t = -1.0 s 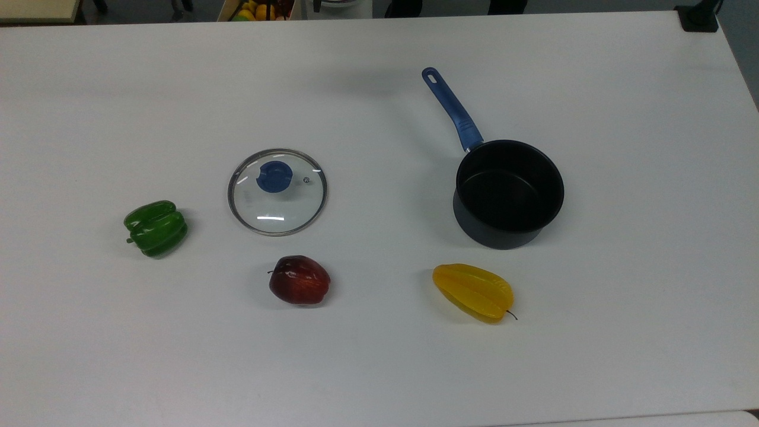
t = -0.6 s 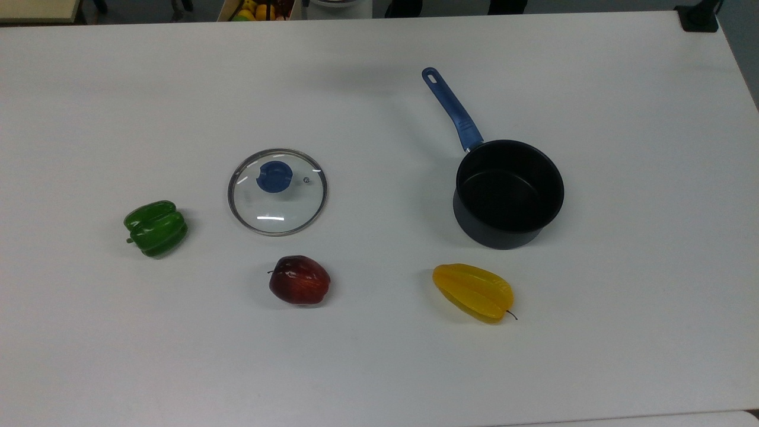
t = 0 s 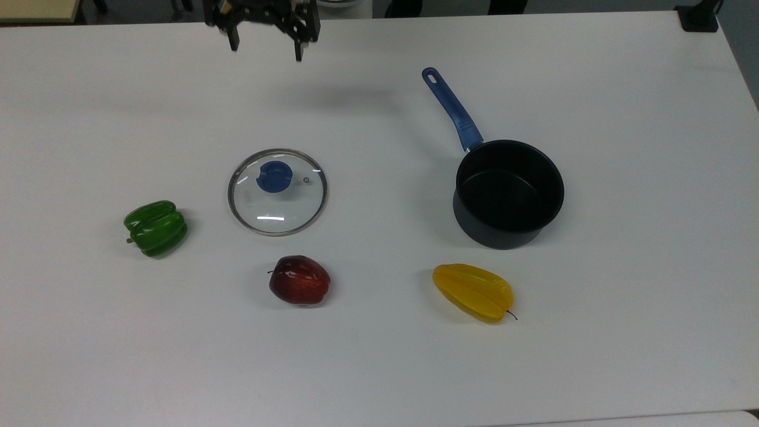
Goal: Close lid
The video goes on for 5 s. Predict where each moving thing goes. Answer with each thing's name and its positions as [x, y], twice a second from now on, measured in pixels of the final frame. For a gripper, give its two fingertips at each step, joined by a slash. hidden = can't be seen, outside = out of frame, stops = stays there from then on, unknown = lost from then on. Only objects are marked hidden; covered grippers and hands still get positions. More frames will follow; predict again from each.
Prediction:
glass lid with blue knob: [277, 191] [277, 191] [277, 191] [277, 191] [276, 192] [274, 192] [275, 191] [312, 183] [400, 168] [469, 159] [487, 169]
gripper: [239, 49]/[297, 59] [240, 118]/[292, 126] [243, 166]/[293, 173] [247, 173]/[293, 179] [252, 178]/[290, 182] [253, 178]/[289, 183] [255, 179]/[287, 184] [278, 172]/[312, 178] [390, 149]/[428, 152] [462, 144]/[501, 144] [479, 157]/[516, 158]

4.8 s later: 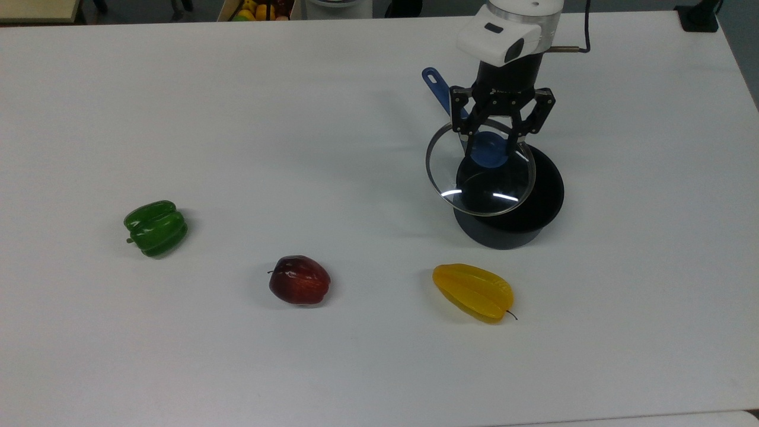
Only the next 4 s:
glass lid with blue knob: [480, 167] [495, 172] [512, 182] stops
gripper: [471, 153]/[509, 154] [487, 159]/[523, 160] [502, 169]/[540, 169] [500, 169]/[537, 170] [503, 168]/[540, 169] [501, 170]/[538, 171] [490, 159]/[548, 160] [384, 114]/[446, 119] [260, 45]/[323, 51]

